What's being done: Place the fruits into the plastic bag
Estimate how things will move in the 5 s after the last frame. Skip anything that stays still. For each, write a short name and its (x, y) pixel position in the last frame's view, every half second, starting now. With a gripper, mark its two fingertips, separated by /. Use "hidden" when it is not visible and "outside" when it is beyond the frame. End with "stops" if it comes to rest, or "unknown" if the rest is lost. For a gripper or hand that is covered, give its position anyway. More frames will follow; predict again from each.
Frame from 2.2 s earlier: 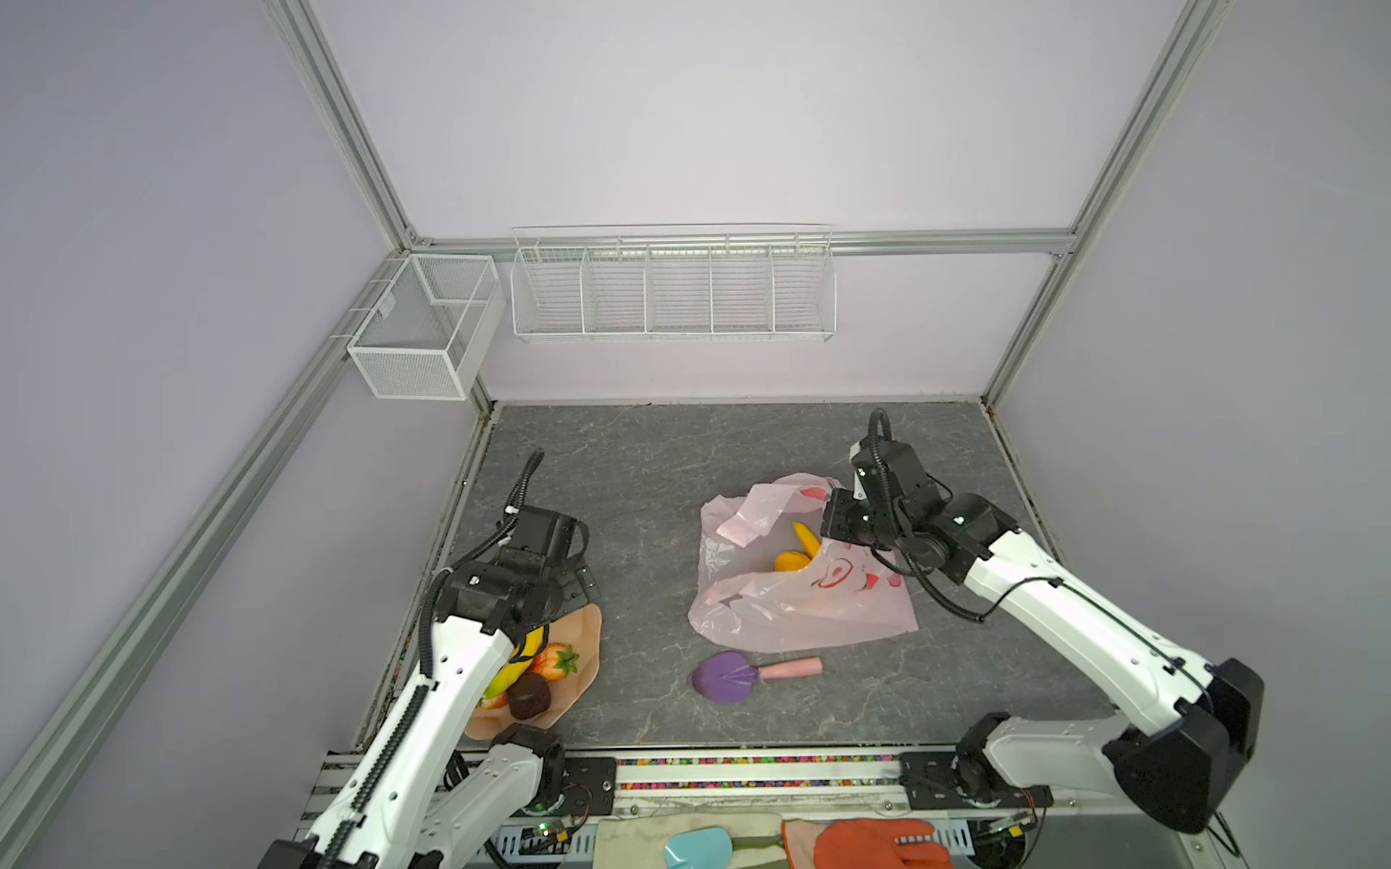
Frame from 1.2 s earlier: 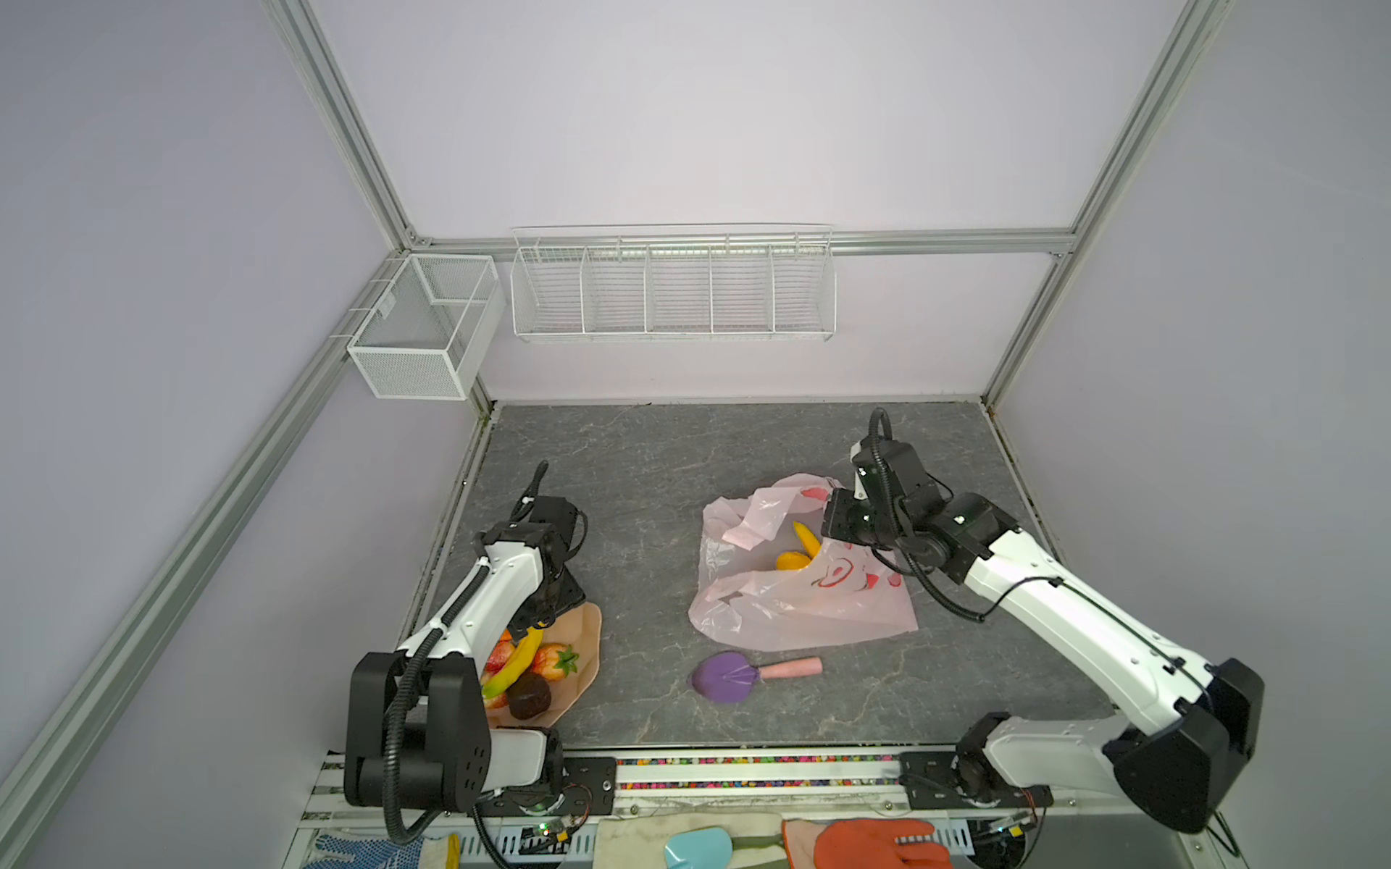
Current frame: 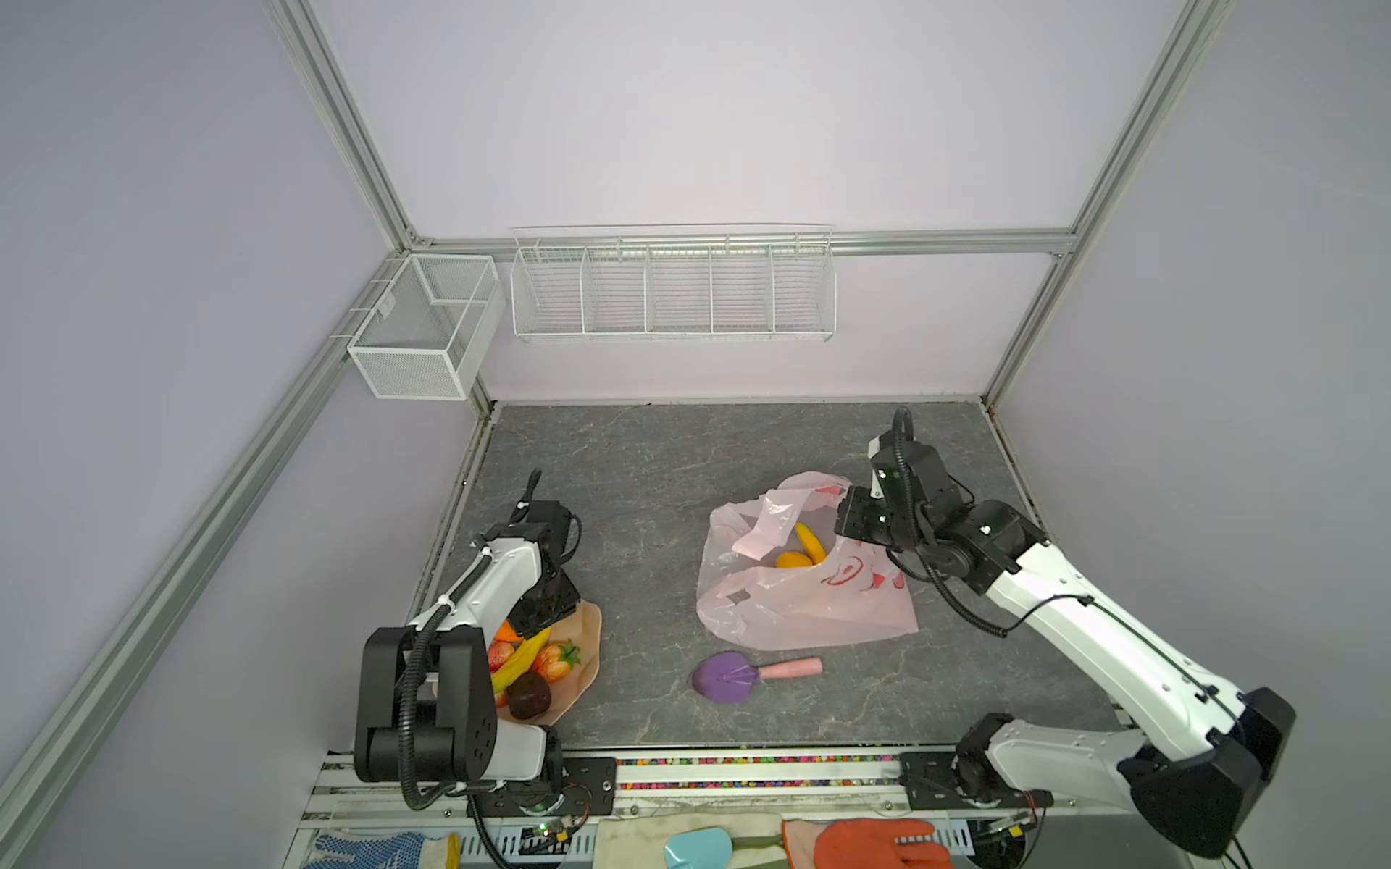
dark purple round fruit: (528, 695) (528, 695) (528, 695) (529, 696) (541, 696) (547, 689) (546, 687) (546, 687) (547, 682) stops
left gripper: (526, 634)/(561, 624) (527, 633)/(561, 622) (528, 633)/(561, 621) (527, 637)/(561, 624) (525, 639)/(560, 625) (522, 629)/(557, 616) (522, 620)/(556, 608) (525, 632)/(555, 619) (529, 627)/(556, 615) (532, 615)/(557, 603) (535, 597)/(559, 586)

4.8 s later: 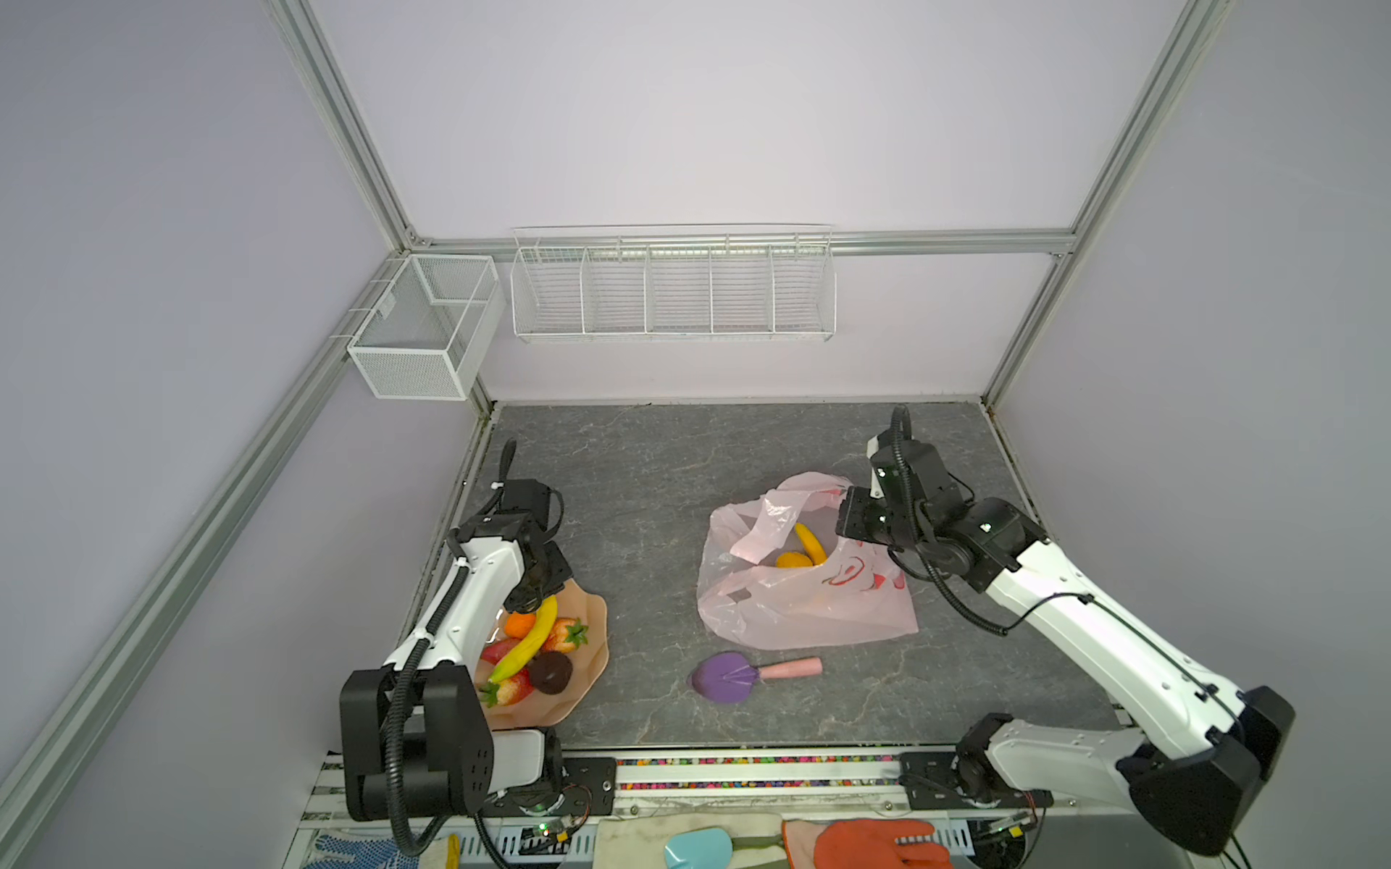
yellow banana: (528, 641) (543, 604) (626, 564) (710, 560) (760, 578) (756, 589) (749, 579) (762, 562) (779, 559) (788, 563) (798, 567)
left gripper: (535, 606)/(559, 595) (559, 577)/(582, 566) (646, 549)/(665, 538) (731, 552)/(746, 539) (787, 571)/(798, 556) (794, 572)/(806, 557) (793, 567)/(808, 551) (805, 556)/(823, 538) (802, 557)/(821, 536) (785, 570)/(803, 543) (767, 582)/(785, 550)

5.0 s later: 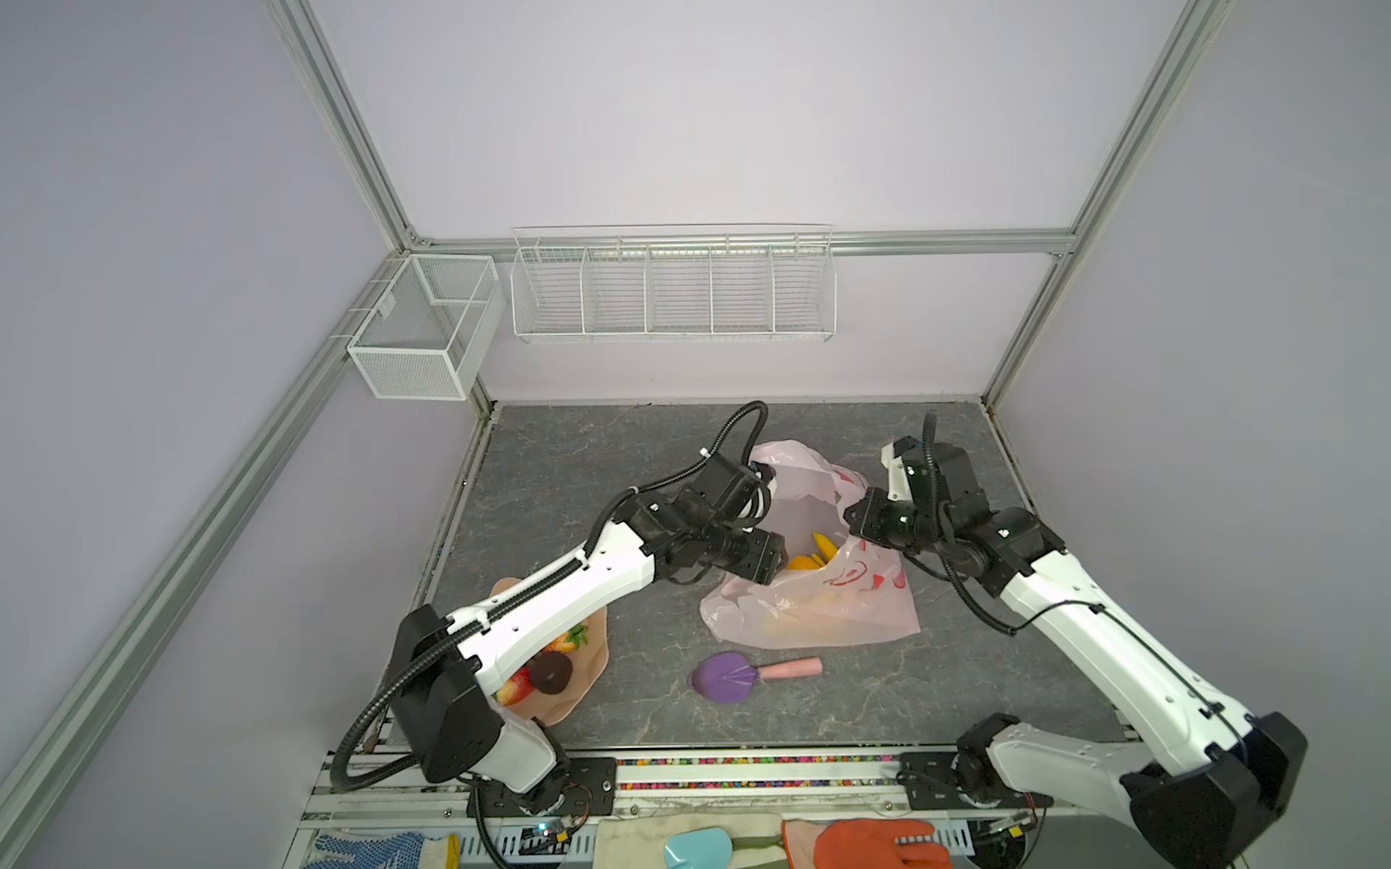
red-yellow strawberry: (563, 634) (563, 634) (563, 634) (564, 635) (568, 638) (568, 629) (570, 606) (610, 560) (726, 550) hidden hidden
left gripper: (767, 582)/(785, 550) (695, 606)/(710, 570) (614, 621)/(642, 588) (552, 636)/(592, 608) (547, 649)/(584, 619) (549, 641)/(578, 613) (556, 616)/(581, 593) (603, 570)/(627, 547) (730, 568)/(746, 538) (772, 569)/(788, 544) (772, 565)/(789, 541)

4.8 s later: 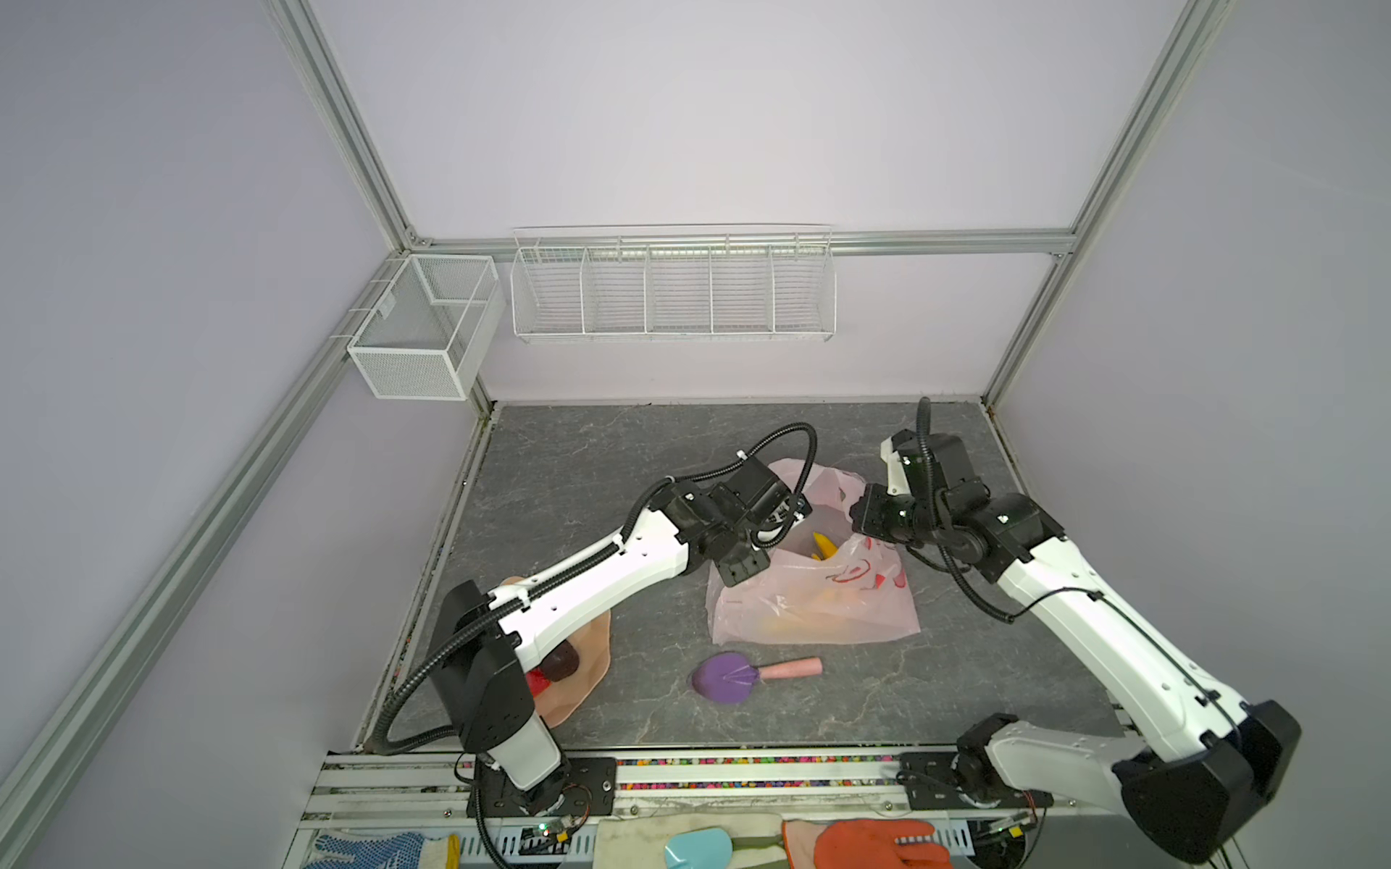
dark purple round fruit: (556, 658) hidden hidden hidden (556, 658) (556, 658) (556, 658) (556, 658) (554, 660) (553, 650) (550, 629)
left gripper: (767, 563)/(785, 539) (778, 569)/(796, 545) (804, 576)/(824, 554) (789, 584)/(812, 555) (745, 585)/(767, 548) (609, 619)/(632, 589) (579, 646)/(612, 617) (550, 673)/(591, 645) (546, 678)/(585, 647) (547, 665)/(585, 635) (554, 629)/(593, 601)

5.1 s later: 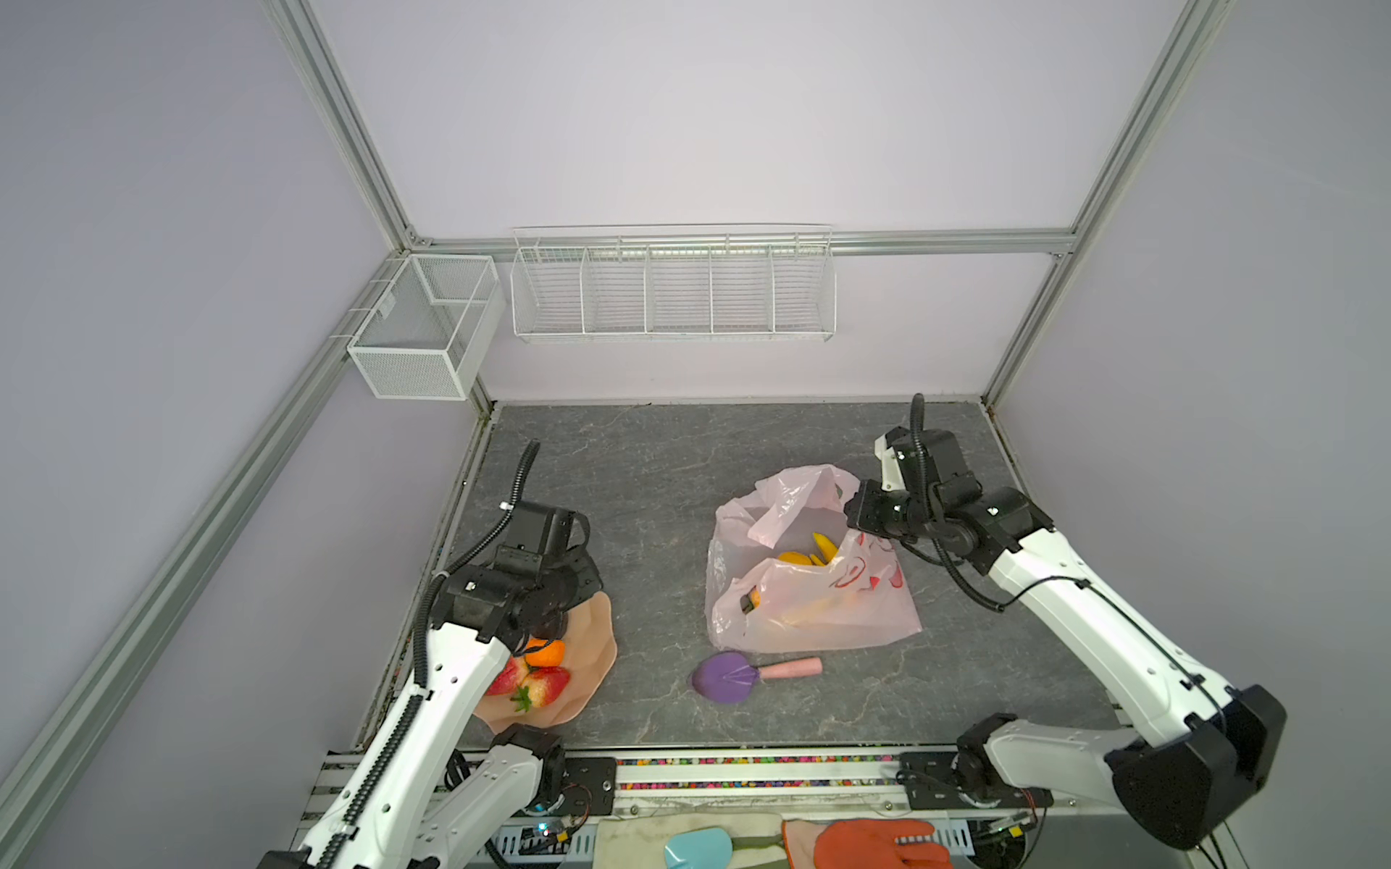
dark purple round fruit: (550, 624) (546, 624) (539, 624) hidden hidden (678, 530) hidden hidden hidden (830, 552) (826, 542)
left gripper: (556, 619)/(595, 591) (546, 632)/(587, 606) (524, 645)/(565, 617) (530, 614)/(565, 587) (536, 582)/(565, 558) (649, 557)/(671, 526) (735, 565)/(753, 539) (771, 563)/(789, 537) (799, 556)/(819, 533) (814, 556)/(837, 534) (771, 572)/(794, 545)

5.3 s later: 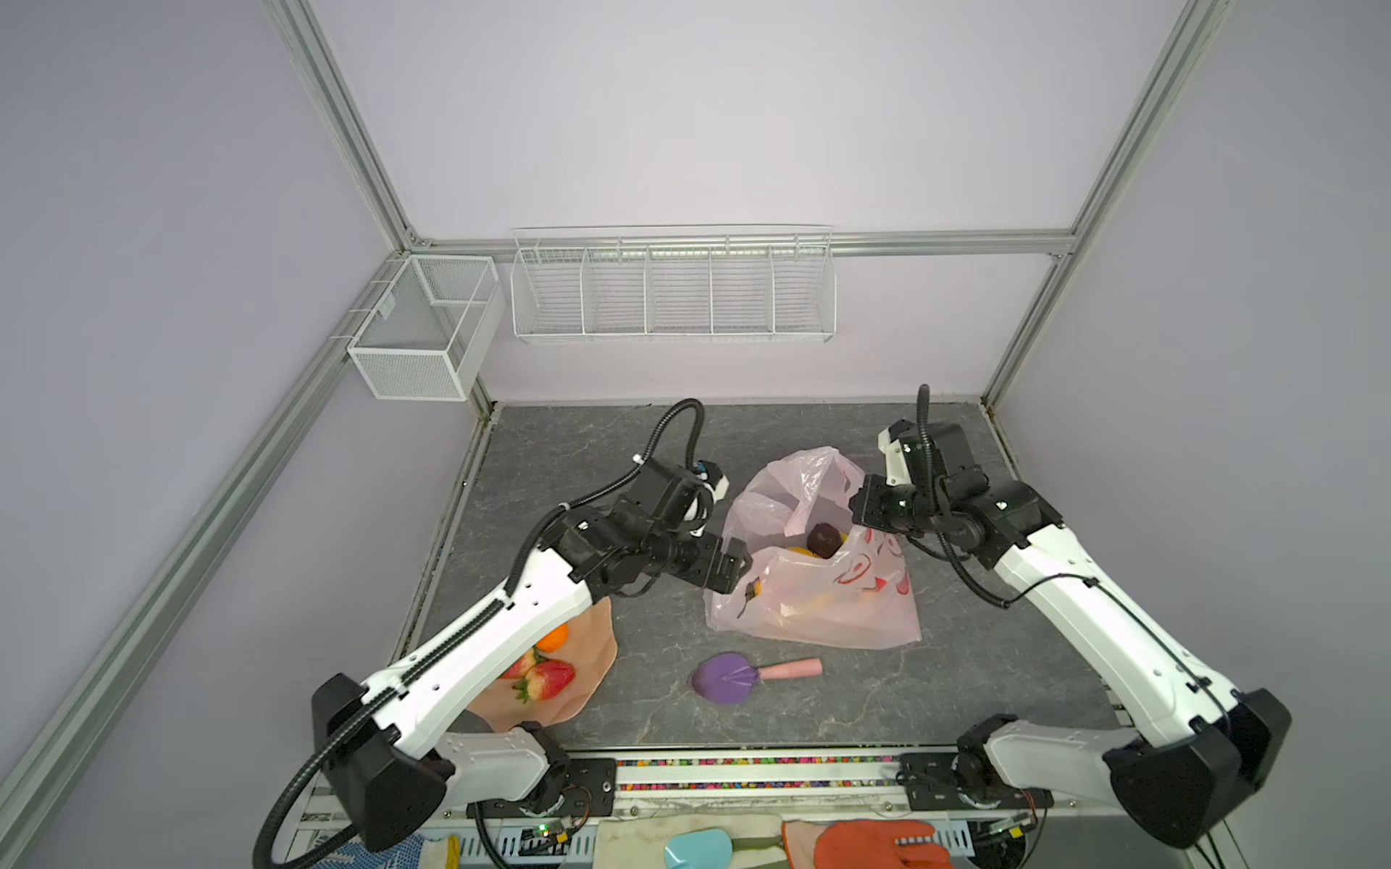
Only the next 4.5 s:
orange: (550, 632) (550, 632) (551, 632) (553, 632) (554, 609) hidden (672, 532) (702, 542) hidden (778, 543)
left gripper: (728, 591)/(750, 556) (605, 621)/(642, 589) (538, 642)/(583, 609) (533, 650)/(575, 615) (537, 625)/(572, 596) (550, 585)/(577, 560) (641, 558)/(661, 530) (695, 560)/(713, 532) (722, 556)/(739, 530) (768, 558)/(786, 532)

